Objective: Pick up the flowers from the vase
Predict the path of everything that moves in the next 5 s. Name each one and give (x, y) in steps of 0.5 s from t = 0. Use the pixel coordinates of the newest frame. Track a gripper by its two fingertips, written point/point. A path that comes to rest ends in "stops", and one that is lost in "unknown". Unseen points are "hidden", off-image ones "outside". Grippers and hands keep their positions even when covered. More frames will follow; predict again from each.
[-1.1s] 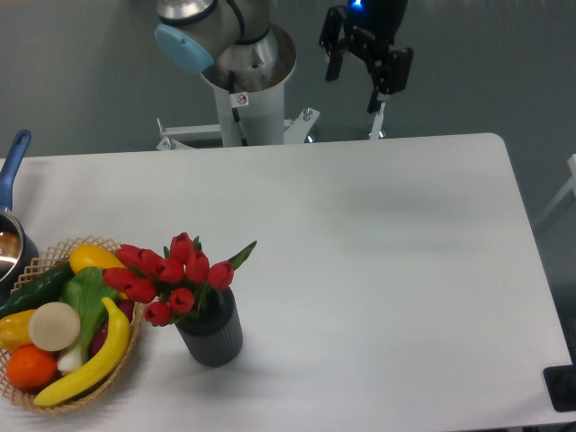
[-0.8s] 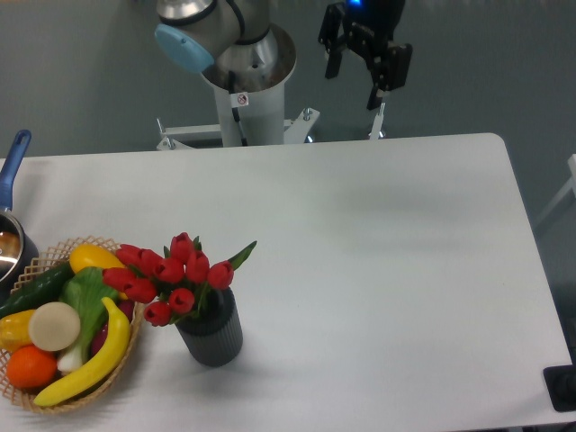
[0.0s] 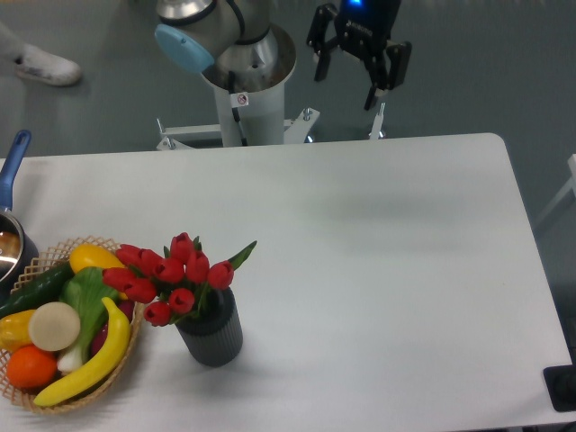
gripper: (367, 106)/(322, 80) (351, 134)/(296, 112) (318, 171)/(266, 150) (277, 218)/(230, 188) (255, 236)/(212, 202) (237, 258)/(197, 221) (224, 286)/(186, 245) (220, 305)/(184, 263) (203, 307)/(168, 262) (196, 304)/(168, 269) (194, 301)/(176, 279)

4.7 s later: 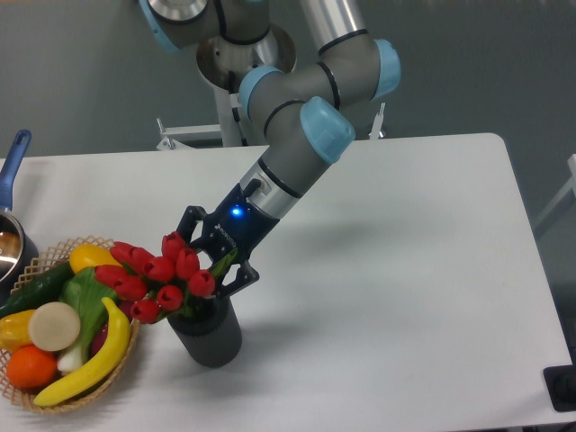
red tulip bouquet: (166, 283) (168, 282) (173, 272) (171, 257) (170, 242) (169, 230) (168, 221) (206, 218) (272, 193) (332, 148) (355, 141)
gripper: (191, 302)/(171, 276) (195, 301)/(177, 279) (201, 292)/(179, 270) (236, 277)/(211, 256) (222, 257)/(195, 237) (192, 245)/(161, 223) (196, 233)/(162, 210) (235, 243)/(204, 225) (298, 197)/(272, 180) (361, 150)/(338, 133) (383, 147)/(359, 130)

